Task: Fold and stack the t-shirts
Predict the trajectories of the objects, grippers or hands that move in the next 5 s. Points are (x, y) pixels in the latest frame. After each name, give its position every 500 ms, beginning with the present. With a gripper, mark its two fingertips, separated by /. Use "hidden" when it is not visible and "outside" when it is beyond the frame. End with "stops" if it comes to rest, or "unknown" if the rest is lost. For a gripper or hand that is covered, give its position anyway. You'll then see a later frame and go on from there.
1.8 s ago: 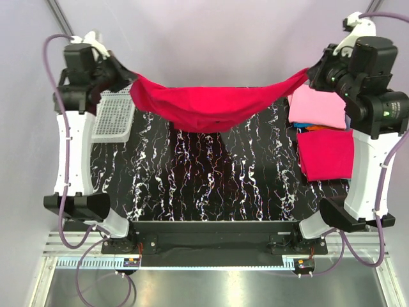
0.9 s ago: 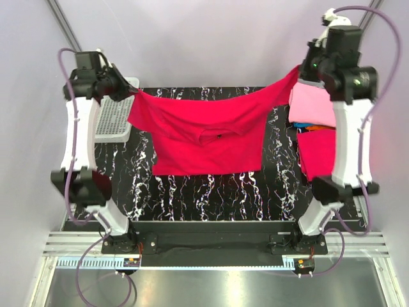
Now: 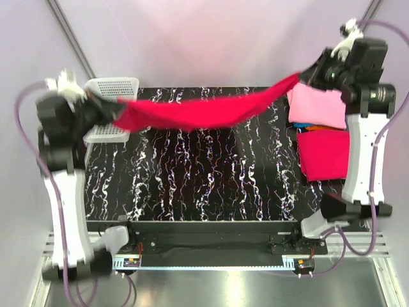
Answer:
red t-shirt: (202, 113) (211, 167) (211, 168) (211, 168) (211, 168) (210, 166) (208, 164) (214, 172) (221, 181) (224, 185) (224, 185)
robot's left gripper: (126, 101)/(126, 101) (134, 185)/(142, 178) (156, 165)/(162, 162) (179, 144)/(185, 142) (177, 136)/(184, 135) (170, 146)/(177, 144) (166, 170)/(172, 169) (201, 192)/(207, 191) (217, 218)/(223, 217) (186, 205)/(195, 202) (160, 176)/(168, 172)
robot's right gripper: (299, 76)/(299, 76) (287, 146)/(291, 149) (269, 166)/(272, 169) (253, 184)/(256, 186) (240, 186)/(244, 187) (236, 179)/(242, 180) (250, 160)/(256, 162) (250, 155)/(255, 155) (251, 152)/(256, 152) (256, 145)/(261, 146) (255, 160)/(260, 161)

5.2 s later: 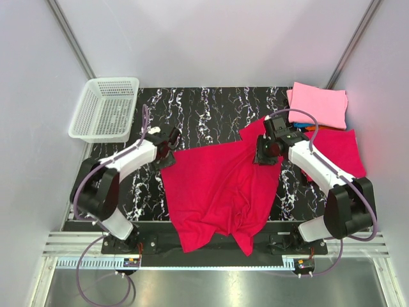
red t-shirt: (224, 185) (224, 185) (224, 185) (224, 185) (223, 185) (223, 185) (223, 185) (223, 185) (223, 185) (222, 184) (221, 175)
robot's left gripper: (160, 169)/(169, 165) (154, 159)/(163, 155) (157, 156)/(164, 153) (161, 157)/(161, 157) (155, 164)/(155, 164) (155, 166)/(155, 166) (155, 162)/(155, 162) (155, 163)/(155, 163) (155, 163)/(155, 163) (154, 161)/(154, 161) (142, 141)/(142, 141)
robot's right gripper: (254, 163)/(258, 164) (251, 164)/(257, 165) (251, 163)/(256, 165) (253, 161)/(261, 163) (257, 126)/(272, 129) (256, 112)/(268, 113) (259, 120)/(267, 120) (254, 119)/(262, 120) (258, 120)/(258, 120) (266, 125)/(266, 125) (296, 94)/(296, 94)

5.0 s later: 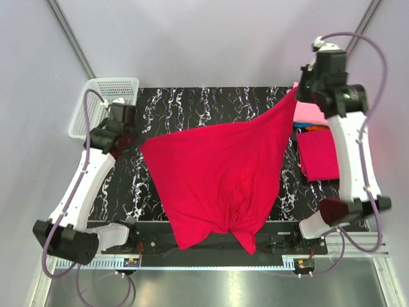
red t-shirt: (221, 174) (227, 157) (229, 160) (217, 130) (231, 130) (226, 160) (212, 178) (209, 175) (209, 168) stops
robot's left gripper: (141, 140)/(141, 140) (107, 118)/(107, 118) (123, 103)/(123, 103) (134, 92)/(134, 92) (103, 128)/(103, 128) (109, 82)/(109, 82) (154, 122)/(154, 122) (153, 117)/(153, 117) (146, 117)/(146, 117) (140, 114)/(140, 114) (138, 115)/(138, 115)
robot's right gripper: (299, 93)/(299, 93) (351, 99)/(351, 99) (320, 82)/(320, 82) (300, 67)/(300, 67) (336, 95)/(336, 95) (329, 59)/(329, 59) (264, 114)/(264, 114) (257, 107)/(257, 107) (258, 97)/(258, 97) (261, 99)/(261, 99) (256, 98)/(256, 98)

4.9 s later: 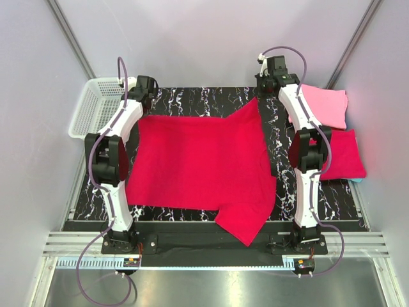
red t-shirt: (206, 168) (207, 172) (207, 177) (208, 180) (207, 182) (206, 185) (206, 186) (206, 186) (207, 185) (212, 180) (213, 179)
robot's left gripper: (138, 115)/(138, 115) (137, 125)/(137, 125) (138, 137)/(138, 137) (139, 146)/(139, 146) (139, 159)/(139, 159) (135, 163)/(136, 162) (131, 160)/(132, 159) (130, 161)/(132, 159) (136, 160)/(139, 159) (143, 157)/(145, 156) (144, 158)/(146, 157)
robot's right gripper: (257, 98)/(257, 98) (258, 118)/(258, 118) (264, 124)/(264, 124) (262, 153)/(262, 153) (262, 177)/(262, 177) (266, 179)/(268, 179) (261, 164)/(266, 164) (253, 163)/(257, 164) (255, 148)/(255, 148) (267, 138)/(267, 138) (269, 146)/(276, 146)

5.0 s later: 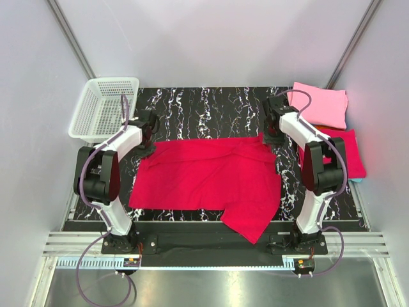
robot's left gripper: (144, 158)/(146, 157) (144, 159)/(146, 159) (145, 159)/(146, 158) (145, 160)/(146, 159) (145, 160)/(147, 159) (145, 160)/(147, 159) (145, 160)/(147, 160) (144, 161)/(146, 160) (143, 167)/(147, 165) (146, 170)/(152, 167) (149, 167)/(151, 166)
robot's right gripper: (269, 147)/(276, 147) (276, 156)/(282, 158) (272, 154)/(279, 157) (273, 152)/(276, 153) (271, 154)/(278, 157) (271, 156)/(277, 159) (272, 156)/(274, 157) (274, 156)/(274, 156) (276, 153)/(276, 153) stops

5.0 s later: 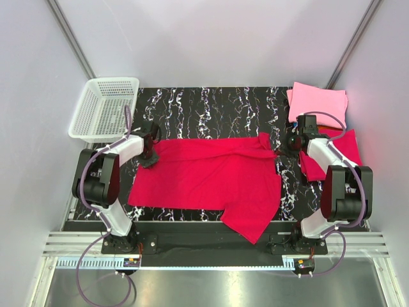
red t-shirt: (213, 178) (213, 178) (214, 177) (227, 167) (218, 175) (210, 185) (210, 191) stops
robot's left gripper: (149, 167)/(151, 166) (146, 162)/(146, 162) (133, 144)/(133, 144) (104, 136)/(104, 136) (130, 129)/(130, 129) (132, 149)/(132, 149) (131, 150)/(131, 150) (130, 151)/(130, 151) (131, 153)/(131, 153) stops
robot's right gripper: (276, 153)/(276, 153) (276, 151)/(276, 151) (290, 131)/(290, 131) (338, 114)/(338, 114) (298, 116)/(298, 116) (252, 163)/(252, 163) (217, 184)/(221, 185) (228, 175)/(232, 176) (241, 187)/(246, 187) (239, 192)/(243, 193) (232, 194)/(235, 194)

